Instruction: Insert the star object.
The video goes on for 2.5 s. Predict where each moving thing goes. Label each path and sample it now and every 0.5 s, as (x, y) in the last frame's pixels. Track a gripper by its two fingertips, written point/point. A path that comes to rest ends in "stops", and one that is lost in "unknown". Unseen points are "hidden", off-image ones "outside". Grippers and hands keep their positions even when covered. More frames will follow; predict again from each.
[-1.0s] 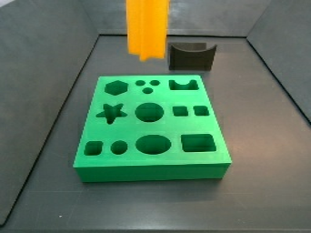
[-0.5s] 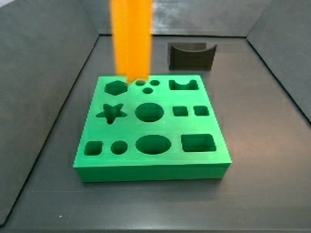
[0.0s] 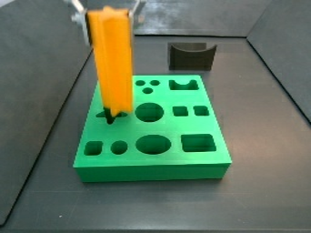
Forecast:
orange star peg: (113, 60) (111, 70) (110, 70) (109, 70) (106, 72) (106, 83)
robot gripper: (91, 46)/(132, 45) (89, 56)/(130, 55) (88, 58)/(129, 54) (87, 59)/(128, 53) (84, 62)/(124, 55) (86, 75)/(124, 68)

